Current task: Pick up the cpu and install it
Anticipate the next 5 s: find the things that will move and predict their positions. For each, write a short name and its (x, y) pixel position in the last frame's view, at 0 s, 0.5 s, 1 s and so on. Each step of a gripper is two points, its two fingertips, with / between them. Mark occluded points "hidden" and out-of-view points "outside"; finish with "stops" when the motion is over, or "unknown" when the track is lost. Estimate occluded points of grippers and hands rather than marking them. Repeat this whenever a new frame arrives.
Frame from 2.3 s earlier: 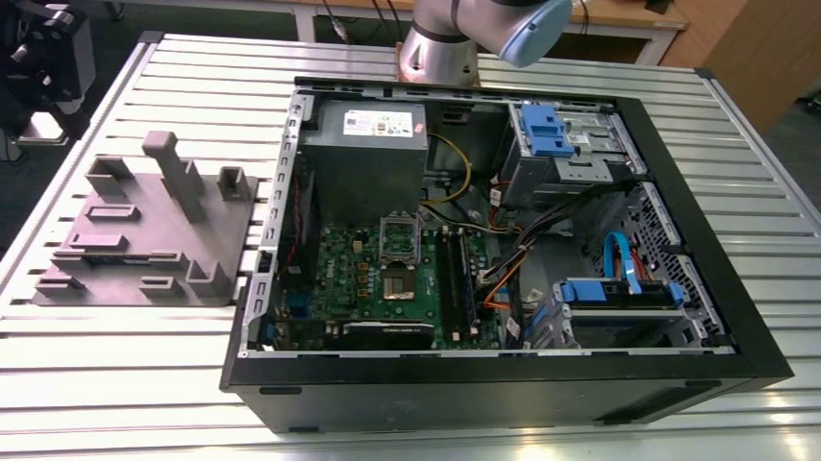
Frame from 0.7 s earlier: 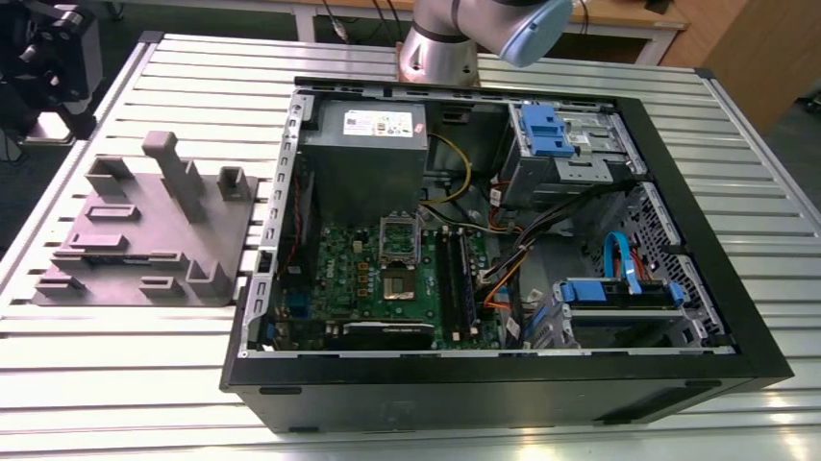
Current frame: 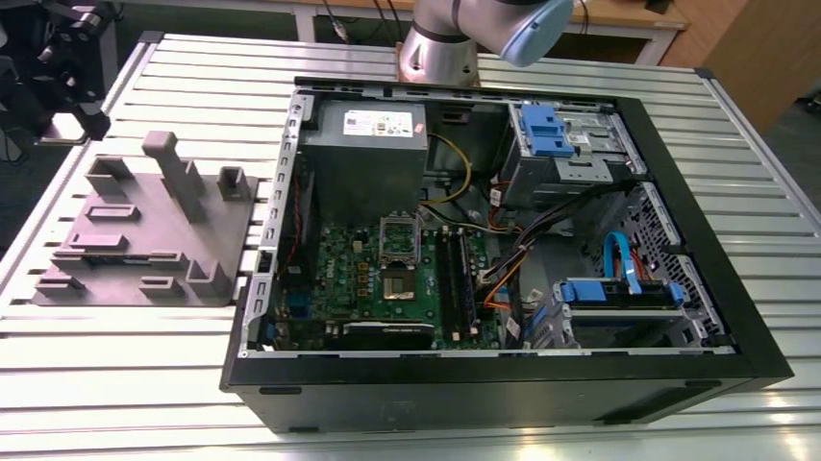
silver square CPU chip: (63, 128) (68, 128) (72, 128) (75, 128) (77, 128) (79, 128) (80, 129) (82, 129) (85, 129) stops
gripper: (98, 142)/(49, 141) (104, 142)/(54, 141) (106, 142)/(57, 141) (109, 143)/(60, 141) (111, 143)/(62, 141) (112, 143)/(63, 142) (114, 143)/(65, 142) (115, 143)/(67, 142) (118, 143)/(69, 142) stops

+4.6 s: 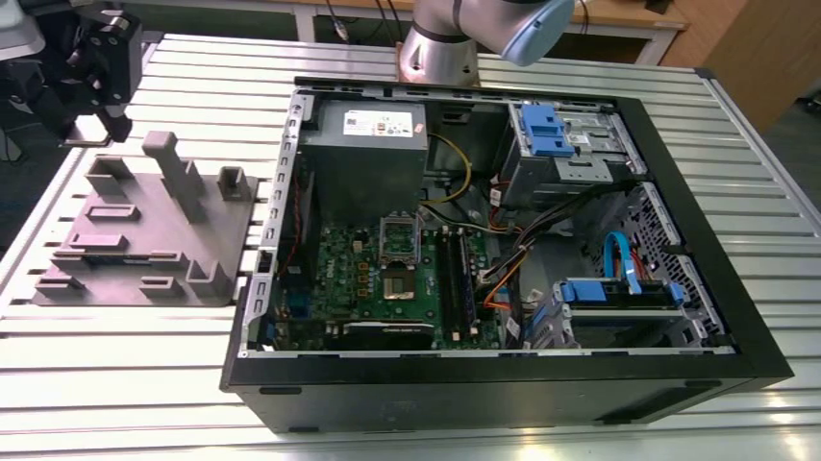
silver square CPU chip: (87, 129) (90, 129) (93, 129) (95, 129) (97, 129) (99, 129) (100, 129) (102, 129) (103, 129) (106, 130) (110, 131)
gripper: (121, 144)/(72, 142) (123, 144)/(74, 142) (125, 144)/(77, 142) (127, 144)/(79, 142) (129, 144)/(81, 142) (131, 144)/(82, 143) (132, 144)/(84, 143) (134, 144)/(86, 143) (136, 144)/(88, 143) stops

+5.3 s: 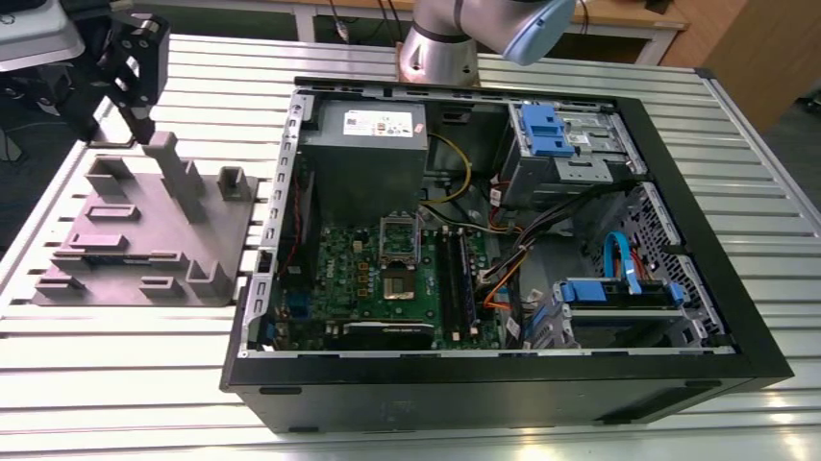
silver square CPU chip: (112, 131) (114, 131) (117, 131) (119, 131) (121, 131) (123, 131) (124, 131) (126, 132) (131, 132) (139, 132) (143, 132)
gripper: (145, 145)/(97, 143) (147, 145)/(99, 144) (149, 145)/(101, 144) (151, 145)/(103, 144) (153, 145)/(105, 144) (155, 145)/(107, 144) (157, 145)/(109, 144) (158, 145)/(111, 144) (164, 145)/(116, 144) (171, 145)/(123, 144) (175, 145)/(128, 144)

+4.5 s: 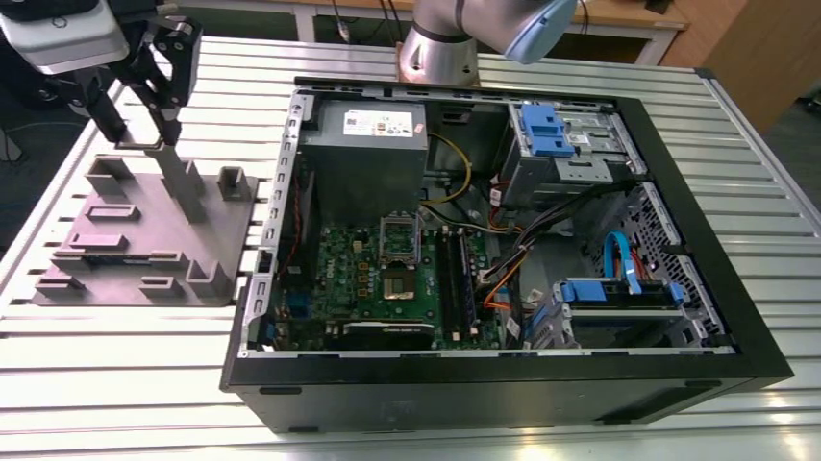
silver square CPU chip: (139, 132) (143, 132) (148, 132) (152, 132) (156, 133) (163, 133) (178, 133) (183, 134) (187, 134) stops
gripper: (171, 145)/(123, 144) (175, 145)/(128, 144) (180, 145)/(132, 144) (183, 145)/(136, 144) (187, 146)/(140, 144) (198, 146)/(151, 145) (209, 146)/(162, 145) (213, 146)/(166, 145) (217, 146)/(170, 145) stops

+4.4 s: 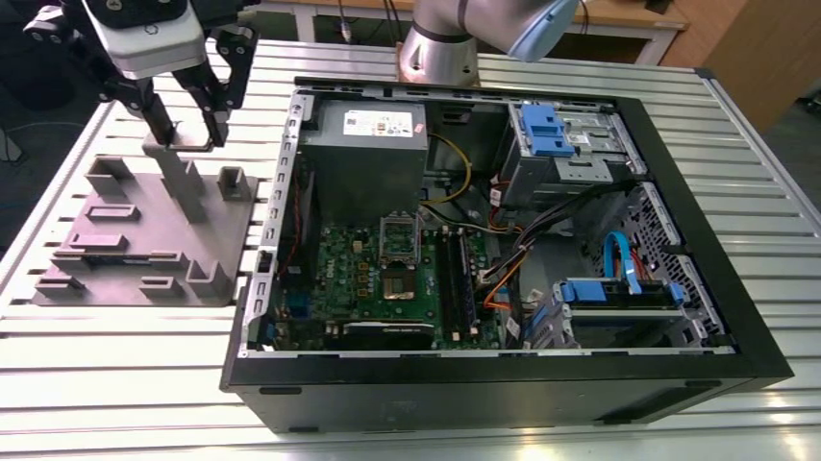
silver square CPU chip: (190, 134) (192, 134) (195, 134) (197, 134) (199, 134) (200, 134) (203, 135) (207, 136) (209, 136) (212, 136) (216, 136)
gripper: (219, 146)/(172, 145) (221, 146)/(174, 145) (222, 147)/(176, 145) (226, 147)/(179, 145) (227, 147)/(181, 145) (229, 147)/(183, 145) (232, 147)/(186, 146) (236, 147)/(190, 146) (238, 147)/(191, 146) (240, 147)/(193, 146) (246, 147)/(200, 146)

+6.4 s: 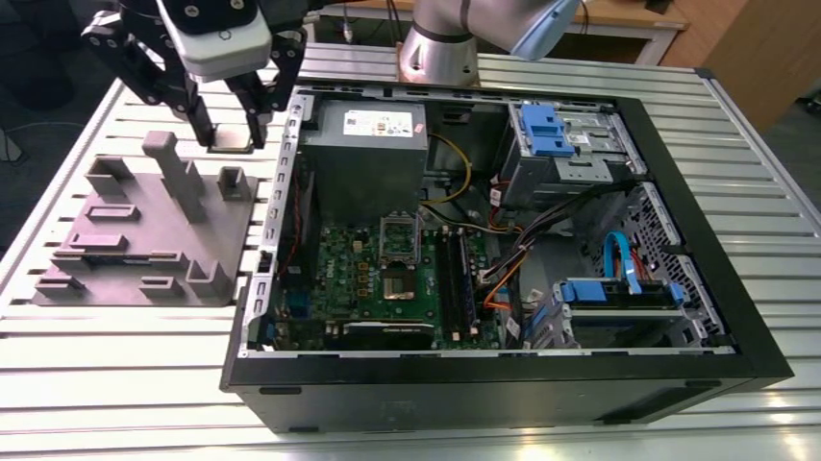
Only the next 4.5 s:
silver square CPU chip: (231, 137) (236, 137) (241, 137) (247, 137) (258, 138) (281, 139) (309, 140) (334, 141) (358, 143) (382, 143)
gripper: (259, 147)/(213, 146) (262, 148)/(217, 146) (267, 148)/(221, 146) (273, 148)/(227, 146) (284, 148)/(239, 147) (310, 148)/(264, 147) (336, 149)/(292, 148) (362, 150)/(318, 148) (381, 150)/(337, 149) (406, 151)/(363, 150)

